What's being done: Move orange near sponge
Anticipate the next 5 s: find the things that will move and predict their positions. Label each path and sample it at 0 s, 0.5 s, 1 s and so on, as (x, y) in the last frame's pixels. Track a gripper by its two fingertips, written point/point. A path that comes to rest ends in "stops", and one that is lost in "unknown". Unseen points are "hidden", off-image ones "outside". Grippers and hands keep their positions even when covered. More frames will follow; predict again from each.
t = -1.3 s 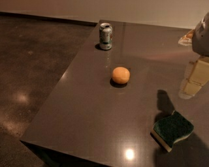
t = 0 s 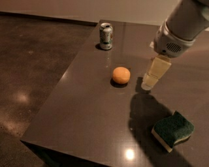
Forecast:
orange: (121, 75) (121, 75) (121, 75) (121, 75) (121, 75) (123, 73) (126, 71) (136, 72) (148, 79) (156, 85) (162, 91)
robot gripper: (146, 87)/(152, 45) (131, 84)/(140, 49) (121, 85)/(131, 55) (118, 87)/(126, 60) (118, 87)/(124, 63) (121, 83)/(126, 64) (124, 78)/(128, 66) (133, 79)/(136, 67) (145, 86)/(148, 73) (152, 91)/(156, 78) (159, 98)/(162, 84)

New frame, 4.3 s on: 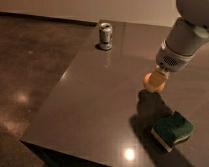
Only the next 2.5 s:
orange: (154, 83) (160, 89) (161, 96) (158, 104) (154, 107) (154, 109)
robot gripper: (150, 89)/(153, 76) (157, 96)/(160, 82) (158, 104)/(161, 90) (155, 112)/(158, 97) (151, 115)/(155, 100) (148, 119)/(157, 93)

